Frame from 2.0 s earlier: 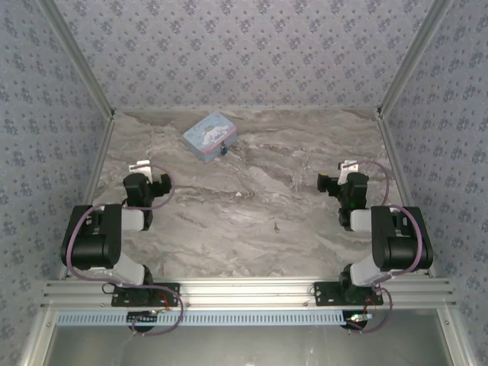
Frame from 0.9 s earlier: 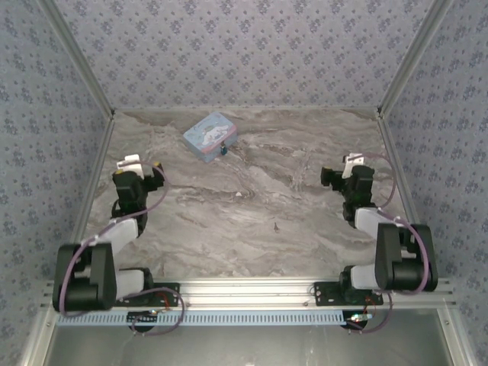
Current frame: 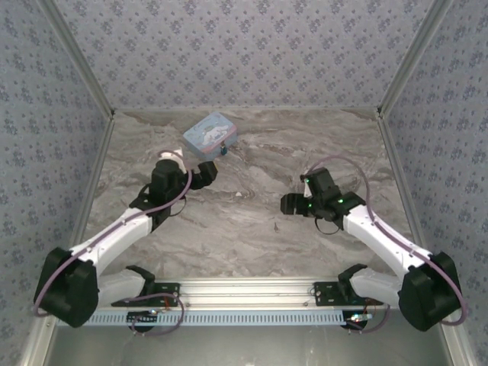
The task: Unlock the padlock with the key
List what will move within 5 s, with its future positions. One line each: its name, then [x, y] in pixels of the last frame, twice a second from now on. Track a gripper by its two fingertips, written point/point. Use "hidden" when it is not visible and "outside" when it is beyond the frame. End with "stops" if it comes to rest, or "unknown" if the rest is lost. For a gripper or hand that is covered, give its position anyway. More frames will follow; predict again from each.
small silver key: [276, 226] [276, 226] hidden hidden hidden hidden hidden [272, 172] [270, 171] [271, 168] [269, 163]
robot's left gripper: [190, 170]/[212, 164] [204, 165]/[225, 161] [202, 165]/[224, 160] [202, 165]/[224, 159] [201, 165]/[224, 160] [199, 163]/[222, 158] [207, 160]/[227, 154] [248, 158]/[260, 157] [261, 160]/[270, 159] [254, 159]/[261, 151] [262, 163]/[265, 151]
robot's right gripper: [285, 205]/[305, 206] [275, 223]/[290, 225] [272, 229]/[282, 229] [273, 229]/[280, 229] [276, 229]/[279, 229] [278, 228]/[278, 228] [274, 201]/[275, 201] [275, 172]/[276, 172] [273, 170]/[273, 170] [277, 165]/[278, 165] [269, 163]/[269, 163]

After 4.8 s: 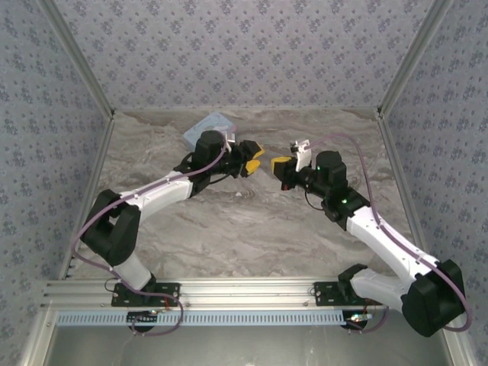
small silver key: [270, 163] [267, 162] [265, 162] [265, 162] [262, 156] [263, 151] [265, 147] [264, 147] [264, 147] [273, 158] [285, 172]
robot's left gripper: [259, 162]/[263, 151] [266, 164]/[268, 154] [269, 159]/[269, 157] [269, 158]/[269, 158] [265, 151]/[265, 151] [268, 137]/[268, 137] [269, 135]/[269, 135] [269, 135]/[269, 135] [268, 134]/[268, 134] [242, 132]/[256, 128] [219, 126]/[243, 123]
robot's right gripper: [272, 162]/[273, 161] [266, 163]/[266, 163] [266, 163]/[266, 163] [266, 163]/[267, 163] [275, 157]/[283, 153] [274, 149]/[278, 148] [264, 155]/[267, 154] [264, 152]/[266, 152] [263, 150]/[264, 150] [271, 161]/[271, 161] [288, 179]/[288, 179]

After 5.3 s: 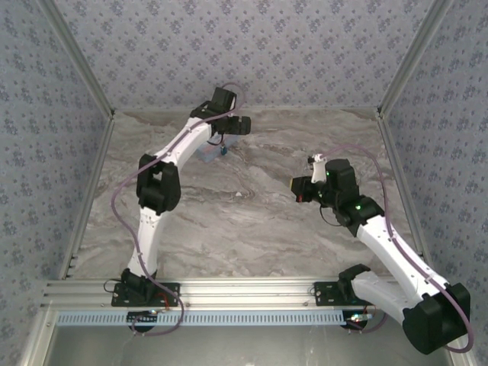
light blue tin box: [210, 137] [210, 137] [222, 143] [241, 160] [256, 175] [263, 175] stops
small blue padlock: [223, 150] [223, 150] [226, 157] [227, 176] [242, 192] [253, 193] hidden [253, 193] stops
small silver key: [291, 178] [294, 181] [300, 182] [315, 184] [319, 186] [317, 188] [306, 195] [293, 196] [281, 192] [271, 175] [270, 174]
robot's left gripper: [221, 126]/[245, 127] [225, 129]/[248, 131] [236, 138]/[258, 145] [241, 167]/[264, 177] [263, 184]/[285, 194] [268, 182]/[290, 192] [235, 180]/[257, 187] [241, 194]/[259, 200] [245, 194]/[261, 200] [246, 192]/[261, 197] [249, 191]/[261, 194]
robot's right gripper: [291, 182]/[292, 182] [295, 182]/[295, 182] [301, 183]/[302, 183] [316, 187]/[317, 187] [320, 190]/[320, 190] [319, 193]/[319, 193] [307, 198]/[307, 198] [295, 197]/[296, 197] [284, 194]/[284, 194] [271, 174]/[271, 174] [272, 176]/[272, 177]

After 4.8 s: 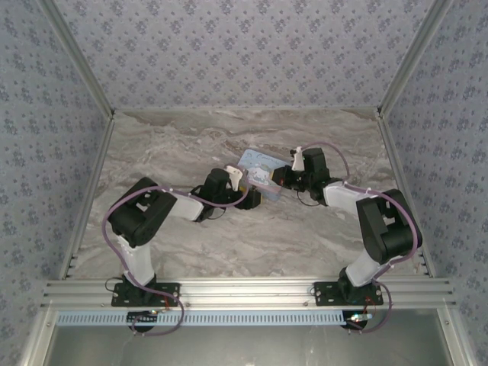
light blue tin box: [264, 175] [265, 174] [266, 174] [267, 174] [268, 174] [269, 174] [270, 173] [271, 172] [274, 172] stops
small blue padlock: [254, 192] hidden hidden hidden hidden hidden hidden hidden [263, 184] [268, 184] [270, 185]
small silver key: [269, 174] [270, 173] [270, 173] [270, 173] [269, 175] [269, 175] [270, 176] [273, 177] [279, 207] stops
robot's left gripper: [247, 192]/[261, 196] [251, 190]/[262, 193] [258, 193]/[265, 195] [258, 194]/[263, 195] [258, 193]/[263, 193] [258, 192]/[262, 191] [257, 191]/[262, 189] [258, 190]/[262, 189] [263, 190]/[266, 189] [267, 192]/[271, 190] [268, 192]/[271, 190]
robot's right gripper: [271, 176]/[272, 176] [272, 176]/[272, 176] [272, 176]/[272, 176] [271, 177]/[272, 177] [272, 178]/[272, 178] [271, 179]/[271, 179] [270, 179]/[270, 179] [273, 179]/[273, 180] [282, 209]/[282, 209] [281, 213]/[281, 213] [278, 205]/[278, 205]

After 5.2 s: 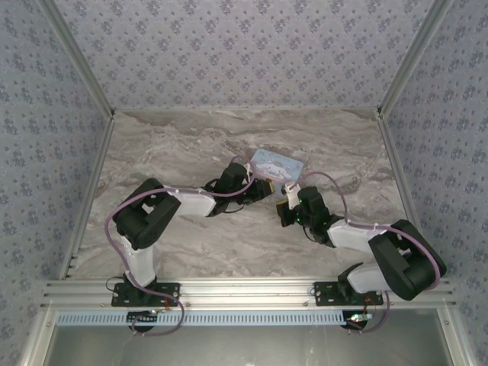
small silver key: [275, 202] [274, 197] [274, 197] [274, 196] [275, 194] [276, 191] [276, 190] [275, 191] [275, 193] stops
robot's right gripper: [277, 205]/[278, 205] [277, 201]/[277, 200] [276, 200]/[277, 200] [276, 199]/[277, 199] [277, 197]/[277, 197] [277, 194]/[277, 194] [277, 193]/[277, 193] [275, 191]/[276, 191] [275, 189]/[275, 189] [275, 195]/[276, 195] [276, 196]/[276, 196]

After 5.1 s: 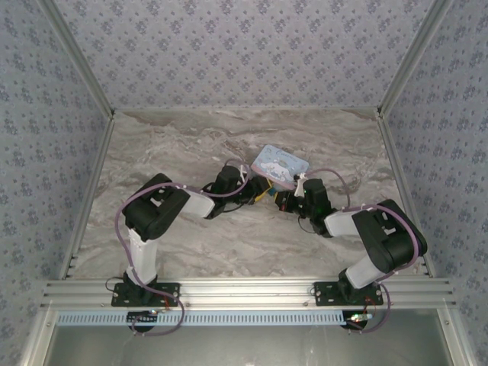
small blue padlock: [271, 191] [271, 191] [271, 190] [271, 189] [270, 189] [266, 190] [263, 190] [261, 190] [259, 190] stops
robot's left gripper: [265, 192]/[271, 186] [267, 193]/[271, 188] [269, 192]/[272, 188] [270, 190]/[271, 189] [270, 190]/[271, 189] [267, 190]/[267, 190] [261, 190]/[261, 189] stops
robot's right gripper: [275, 196]/[276, 196] [274, 196]/[275, 196] [274, 196]/[274, 197] [273, 196]/[273, 196] [274, 197]/[282, 201] [268, 199]/[287, 193] [274, 203]/[290, 193] [267, 208]/[278, 197] [268, 200]/[276, 193] [265, 195]/[268, 193] [265, 194]/[266, 194]

